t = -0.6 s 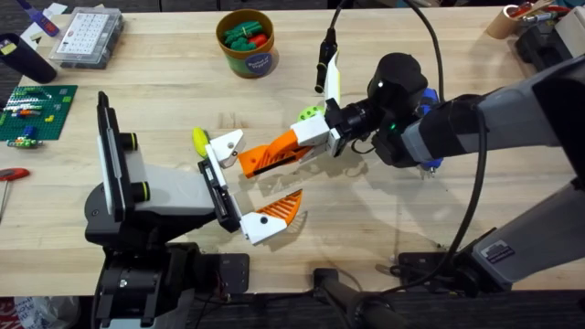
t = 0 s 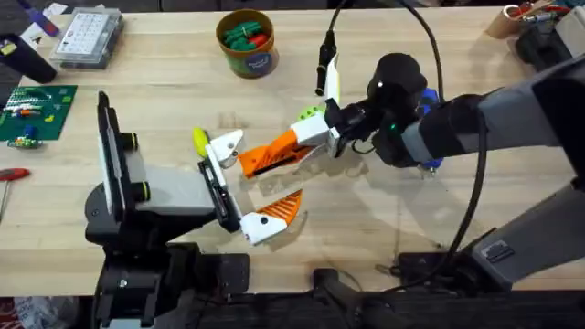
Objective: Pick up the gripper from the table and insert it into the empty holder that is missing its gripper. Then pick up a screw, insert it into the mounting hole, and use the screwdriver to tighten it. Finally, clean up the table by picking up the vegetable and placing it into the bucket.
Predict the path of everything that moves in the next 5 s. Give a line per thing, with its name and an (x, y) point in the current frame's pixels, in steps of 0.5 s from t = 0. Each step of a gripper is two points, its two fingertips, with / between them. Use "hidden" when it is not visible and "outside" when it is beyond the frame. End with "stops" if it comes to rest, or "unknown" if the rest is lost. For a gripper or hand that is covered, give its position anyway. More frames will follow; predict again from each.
orange gripper finger: (263, 161) (262, 158) (261, 155) (261, 155) (259, 154) (256, 152) (252, 150) stops
robot's right gripper: (272, 155)/(272, 155) (272, 153)/(272, 153) (270, 149)/(270, 149) (270, 148)/(270, 148) (268, 146)/(268, 146) (265, 144)/(265, 144) (258, 147)/(258, 147) (254, 147)/(254, 147) stops

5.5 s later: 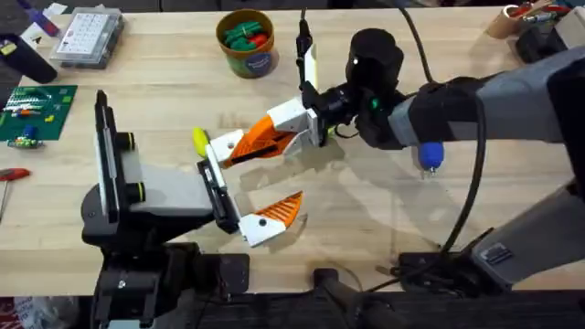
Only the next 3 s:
robot's right gripper: (250, 146)/(250, 146) (250, 146)/(250, 146) (250, 145)/(250, 145) (250, 145)/(250, 145) (250, 145)/(250, 145) (240, 129)/(251, 155) (237, 117)/(251, 147)

